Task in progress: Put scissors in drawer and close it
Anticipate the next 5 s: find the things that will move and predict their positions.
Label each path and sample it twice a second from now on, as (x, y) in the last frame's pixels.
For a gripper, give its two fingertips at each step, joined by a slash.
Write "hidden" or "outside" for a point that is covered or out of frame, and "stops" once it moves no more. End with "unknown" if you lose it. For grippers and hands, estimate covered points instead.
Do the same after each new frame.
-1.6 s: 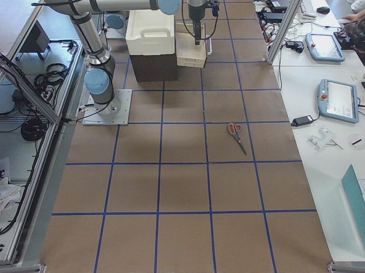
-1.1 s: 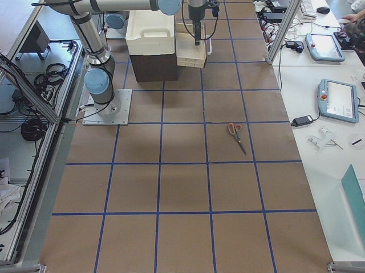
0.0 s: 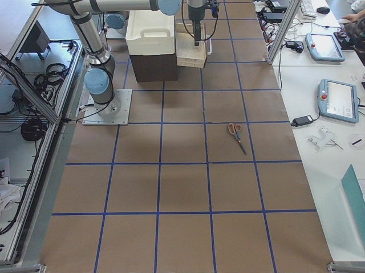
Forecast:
robot's right gripper: (195, 34)/(197, 45) (195, 35)/(197, 46) (195, 36)/(197, 47) (197, 38)/(200, 49) (201, 49)/(211, 60) (207, 71)/(222, 78) (213, 94)/(231, 97) (213, 112)/(231, 115) (217, 120)/(235, 121) (225, 129)/(241, 126) (228, 134)/(244, 129)

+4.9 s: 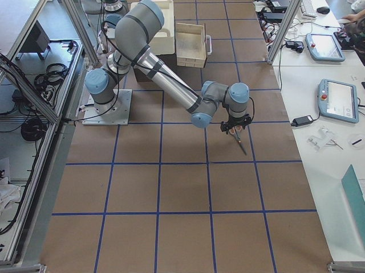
orange-handled scissors: (237, 135) (237, 135) (237, 135) (237, 136) (237, 136) (237, 137) (237, 117) (236, 93) (224, 63) (209, 39) (204, 38)
robot's right gripper: (227, 132)/(243, 128) (230, 136)/(245, 131) (229, 137)/(244, 133) (230, 139)/(245, 135) (231, 139)/(242, 137) (234, 139)/(240, 138) (238, 130)/(244, 129) (236, 101)/(242, 100) (223, 63)/(229, 62) (206, 40)/(211, 40) (197, 36)/(202, 36)

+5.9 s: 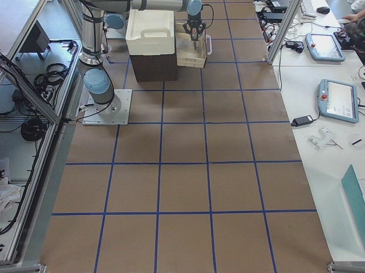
orange-handled scissors: (194, 37) (194, 41) (194, 44) (194, 44) (194, 44) (194, 44) (194, 44) (194, 44) (193, 44) (192, 43) (188, 43)
robot's left gripper: outside outside outside outside (207, 7)/(210, 14) (214, 27)/(216, 35) (216, 39)/(217, 48) (216, 45)/(216, 54) (213, 48)/(213, 57) (210, 47)/(210, 56) (208, 45)/(208, 54)
robot's right gripper: (192, 40)/(197, 40) (191, 40)/(199, 40) (195, 36)/(209, 37) (203, 34)/(214, 41) (200, 40)/(205, 50) stops

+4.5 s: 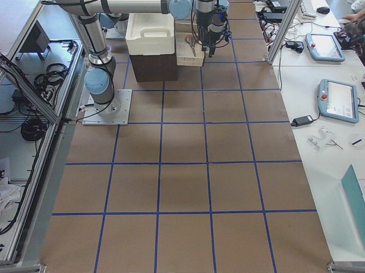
orange-handled scissors: (192, 43) (188, 43) (184, 43) (181, 43) hidden hidden hidden hidden hidden hidden hidden
wooden drawer with white handle: (189, 44) (185, 44) (180, 44) (176, 44) (169, 43) (164, 43) stops
robot's left gripper: (210, 47)/(210, 56) (208, 45)/(208, 54) (204, 43)/(203, 53) (198, 42)/(197, 51) (191, 41)/(189, 51) (185, 41)/(183, 51) (183, 40)/(181, 50) (192, 39)/(191, 48) (204, 29)/(204, 38) (204, 19)/(204, 29) outside/(197, 8)

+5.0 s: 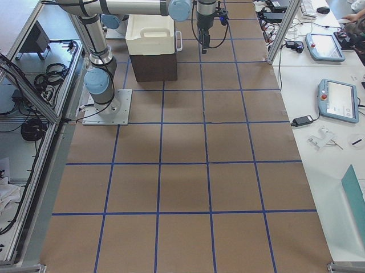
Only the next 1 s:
robot's left gripper: outside/(196, 6) outside outside

